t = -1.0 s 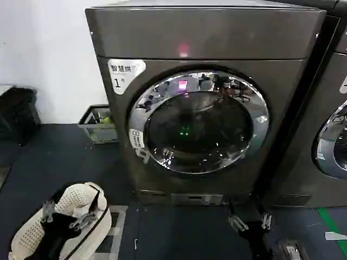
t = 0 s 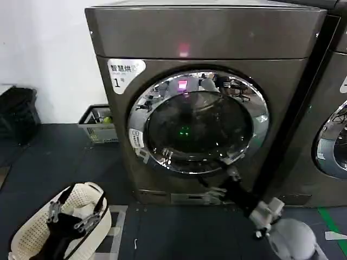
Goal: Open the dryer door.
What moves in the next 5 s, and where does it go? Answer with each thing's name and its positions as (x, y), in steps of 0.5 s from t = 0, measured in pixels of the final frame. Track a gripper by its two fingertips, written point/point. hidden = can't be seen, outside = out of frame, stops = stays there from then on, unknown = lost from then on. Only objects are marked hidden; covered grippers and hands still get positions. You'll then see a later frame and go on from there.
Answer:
round chrome-rimmed dryer door: (198, 122) (198, 122) (198, 122) (198, 123) (198, 125) (198, 132) (199, 143) (207, 158) (215, 169) (230, 177) (259, 190)
left gripper: (74, 184)/(104, 192) (77, 186)/(106, 195) (79, 187)/(107, 197) (78, 187)/(106, 197) (73, 186)/(101, 192) (77, 175)/(101, 181) (87, 157)/(105, 164) (115, 160)/(131, 170) (154, 173)/(167, 191) (184, 182)/(194, 207) (211, 193)/(223, 219)
right gripper: (197, 177)/(217, 160) (173, 168)/(191, 152) (149, 159)/(165, 144) (134, 157)/(150, 141) (130, 164)/(144, 144) (136, 185)/(146, 160) (151, 216)/(153, 185) (176, 251)/(174, 213) (229, 227)/(229, 194) (269, 203)/(282, 176) outside

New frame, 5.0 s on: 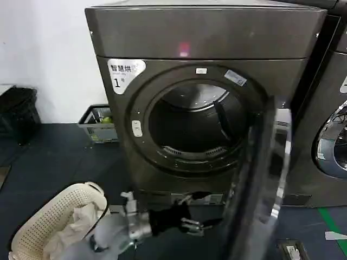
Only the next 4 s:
round chrome-rimmed dryer door: (259, 190) (289, 188) (319, 187) (325, 171) (324, 164) stops
left gripper: (211, 193)/(223, 219) (241, 186)/(255, 212) (271, 179)/(286, 204) (284, 163)/(303, 186) (256, 140)/(274, 162) (197, 142)/(211, 166) (131, 161)/(136, 186) (79, 183)/(80, 209) (53, 198)/(49, 225)

